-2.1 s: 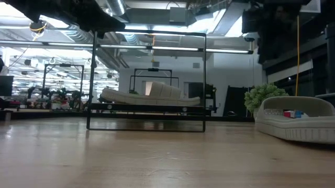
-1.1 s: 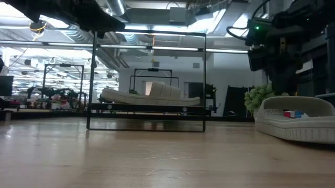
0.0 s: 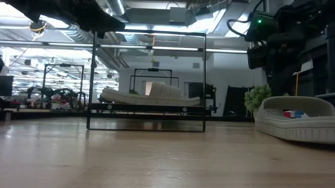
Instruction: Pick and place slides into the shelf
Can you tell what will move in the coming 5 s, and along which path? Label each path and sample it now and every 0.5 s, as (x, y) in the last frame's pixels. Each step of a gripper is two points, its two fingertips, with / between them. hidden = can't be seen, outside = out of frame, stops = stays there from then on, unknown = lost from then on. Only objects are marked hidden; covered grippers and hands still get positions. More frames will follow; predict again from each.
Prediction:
beige slide sandal: (298, 120) (299, 121) (300, 122) (300, 122) (300, 121) (302, 122) (297, 122) (261, 107) (230, 79) (213, 58) (200, 48)
robot's right gripper: (270, 92)/(271, 100) (268, 101)/(269, 108) (276, 99)/(275, 110) (279, 95)/(278, 107) (279, 104)/(278, 115) (283, 103)/(282, 109) (277, 103)/(277, 103) (246, 77)/(246, 77) (234, 52)/(234, 52) (219, 28)/(219, 28) (211, 9)/(211, 10)

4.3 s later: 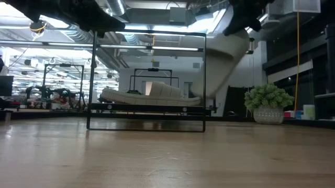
beige slide sandal: (219, 62) (205, 52) (191, 43) (182, 44) (176, 59) (165, 69) (153, 79) (146, 86) (148, 89) (148, 91) (147, 92)
robot's right gripper: (225, 36)/(225, 36) (213, 17)/(213, 17) (206, 6)/(206, 6) (197, 19)/(197, 19) (198, 32)/(198, 32) (183, 39)/(183, 39) (175, 54)/(175, 54) (174, 65)/(174, 65) (175, 70)/(177, 75) (175, 70)/(179, 81) (184, 65)/(188, 75)

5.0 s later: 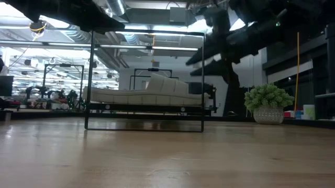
robot's left gripper: (123, 28)/(123, 28) (120, 17)/(120, 17) (103, 9)/(103, 9) (89, 24)/(89, 24) (89, 34)/(89, 34) (90, 42)/(90, 42) stops
robot's right gripper: (184, 65)/(188, 75) (196, 36)/(198, 44) (203, 34)/(203, 34) (206, 23)/(206, 24) (240, 9)/(240, 9) (250, 26)/(250, 27) (251, 36)/(250, 36) (251, 49)/(251, 49) (254, 45)/(254, 45) (267, 41)/(267, 42) (270, 42)/(269, 42)

